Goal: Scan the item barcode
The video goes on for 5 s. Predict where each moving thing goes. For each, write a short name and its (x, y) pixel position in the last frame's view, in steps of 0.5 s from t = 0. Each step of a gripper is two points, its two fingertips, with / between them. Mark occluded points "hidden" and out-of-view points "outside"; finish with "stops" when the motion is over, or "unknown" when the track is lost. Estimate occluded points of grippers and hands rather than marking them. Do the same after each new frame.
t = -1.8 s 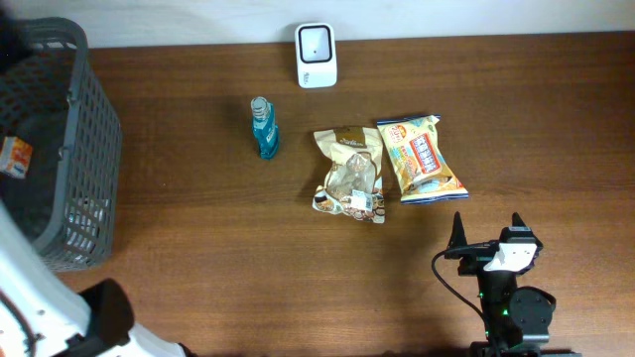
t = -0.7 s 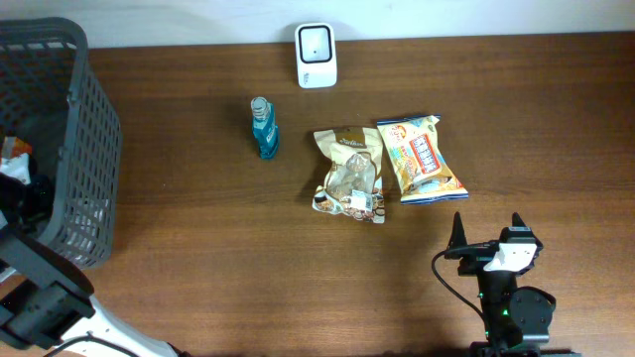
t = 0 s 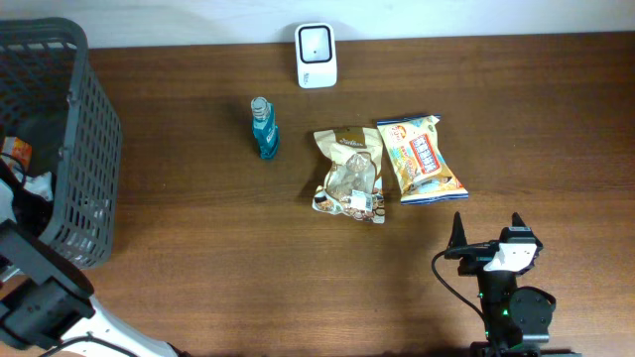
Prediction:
small silver and red packet: (85, 222) hidden hidden (24, 35) (138, 41) (278, 143) (295, 176) (295, 177) (290, 179) (286, 184) (287, 185)
robot's left gripper: (62, 240)/(92, 225) (74, 239)/(88, 231) (27, 198)/(42, 191) outside (157, 8)/(160, 8) (271, 89)/(280, 89) (293, 120)/(303, 122) (123, 19)/(177, 14) outside outside/(10, 121) outside/(28, 141)

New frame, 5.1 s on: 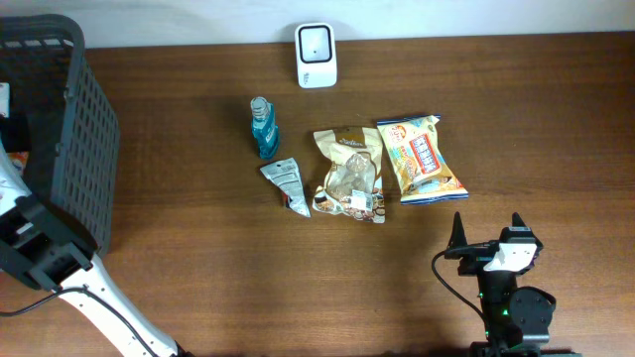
robot's left gripper: outside/(25, 141) (7, 132)/(40, 132) outside/(29, 132) (7, 148)/(37, 149) (2, 148)/(31, 150) (27, 138)/(47, 139) (24, 116)/(24, 116) (37, 186)/(37, 186) outside (13, 216)/(13, 216) (4, 236)/(4, 236)

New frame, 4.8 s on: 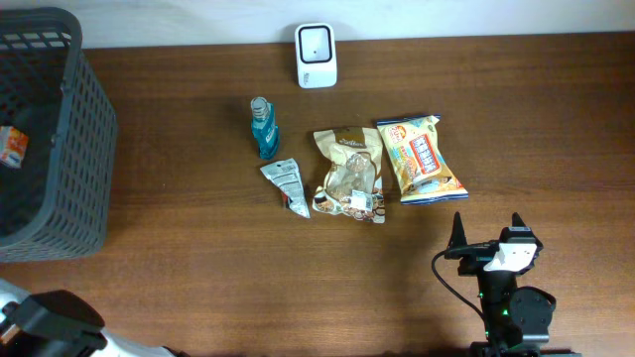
grey plastic basket: (49, 135) (51, 141) (52, 144) (53, 149) (55, 155) stops
small orange tissue pack: (12, 146) (14, 150) (15, 152) (17, 156) (19, 161) (20, 163) (20, 164) hidden hidden hidden hidden
robot's left gripper: outside (9, 242)/(9, 242) outside (36, 238)/(36, 238) (49, 239)/(49, 239) outside outside/(23, 133) outside/(35, 164) (2, 170)/(37, 172) (11, 168)/(41, 170) (13, 171)/(30, 173)

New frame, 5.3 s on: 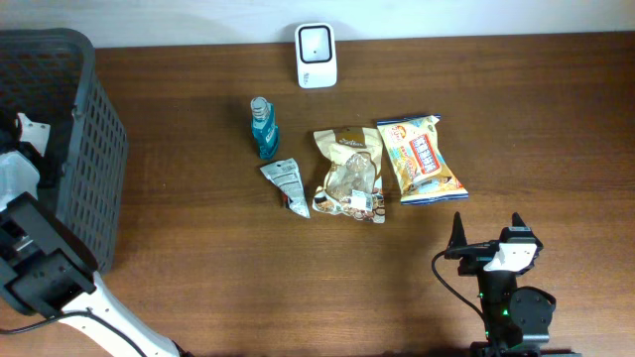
small orange tissue pack: hidden hidden (16, 58) (223, 80) (332, 144) (344, 170) stops
robot's left gripper: (23, 172)/(40, 173) (32, 170)/(33, 170) (19, 74)/(20, 74) (240, 97)/(241, 97) (329, 155)/(330, 155) (323, 169)/(350, 181) (299, 125)/(347, 146) (164, 172)/(229, 181) (144, 189)/(210, 189) (95, 185)/(144, 152) (99, 185)/(146, 151)
robot's right gripper: (456, 215)/(509, 215) (456, 215)/(509, 215) (456, 215)/(509, 215) (456, 215)/(509, 215) (456, 215)/(509, 215) (456, 215)/(509, 215) (456, 215)/(509, 215) (456, 215)/(509, 215) (456, 215)/(509, 215) (451, 216)/(503, 214) (398, 252)/(438, 214)

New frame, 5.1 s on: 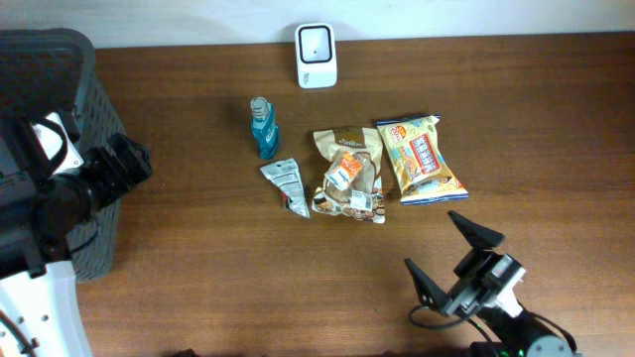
small orange tissue pack: (344, 170) (344, 170) (344, 170) (344, 170) (344, 170) hidden hidden (357, 180) hidden hidden hidden
robot's right gripper: (402, 258)/(443, 214) (416, 216)/(465, 174) (376, 170)/(395, 149) (361, 149)/(404, 157) (348, 144)/(379, 148) (318, 163)/(351, 159) (347, 167)/(351, 167) (342, 155)/(371, 151) (334, 183)/(358, 176) (353, 178)/(353, 178) (343, 160)/(343, 160)

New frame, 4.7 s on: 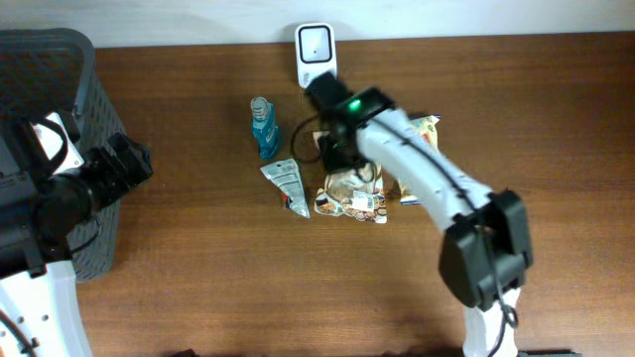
small orange tissue pack: hidden (313, 200) (313, 200) (313, 200) (313, 200) (311, 193) (320, 188) stops
beige and brown snack pouch: (351, 176) (348, 173) (347, 173) (347, 173) (348, 173) (347, 171) (374, 155) (365, 153) (361, 153) stops
robot's right gripper: (345, 163)/(345, 163) (339, 181)/(339, 181) (386, 185)/(393, 187) (343, 162)/(382, 163) (353, 166)/(392, 169) (371, 177)/(371, 177) (388, 128)/(388, 128) (378, 152)/(414, 153) (347, 157)/(390, 146) (341, 155)/(381, 142) (345, 159)/(372, 149)

